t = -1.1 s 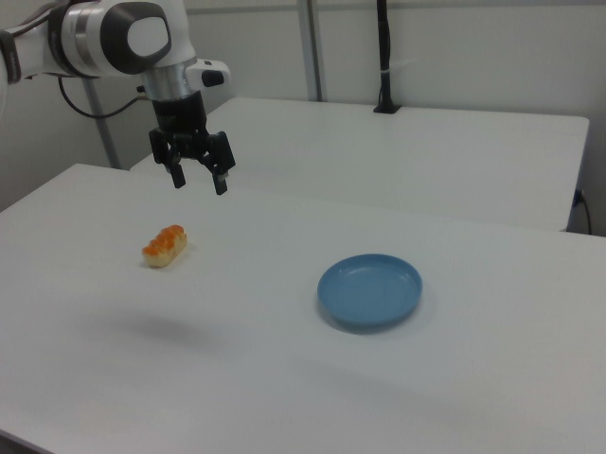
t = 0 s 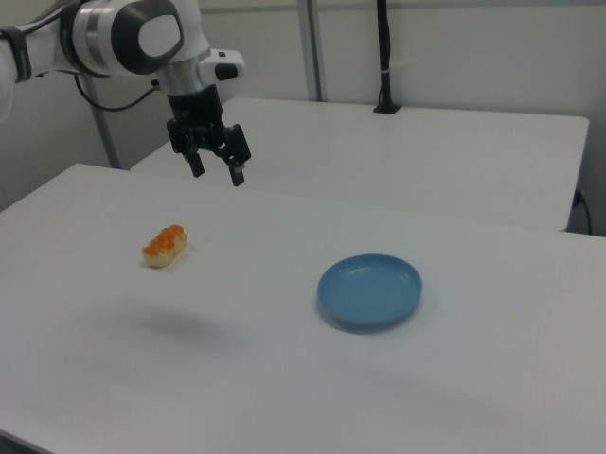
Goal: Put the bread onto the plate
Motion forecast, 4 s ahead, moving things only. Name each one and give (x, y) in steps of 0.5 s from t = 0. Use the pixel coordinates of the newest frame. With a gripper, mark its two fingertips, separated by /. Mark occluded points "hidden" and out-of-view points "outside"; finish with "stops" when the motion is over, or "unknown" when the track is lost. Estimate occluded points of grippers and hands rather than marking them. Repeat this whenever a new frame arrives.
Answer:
orange-topped bread: (165, 246) (165, 246) (165, 246) (168, 237) (239, 248) (341, 268) (379, 277) (377, 279) (375, 282)
gripper: (240, 183)/(203, 176) (182, 204)/(145, 200) (171, 239)/(140, 232) (176, 249)/(157, 245) (232, 211)/(213, 209) (380, 254)/(356, 252) (387, 286)/(359, 283) (361, 228)/(323, 217) (247, 178)/(210, 169)

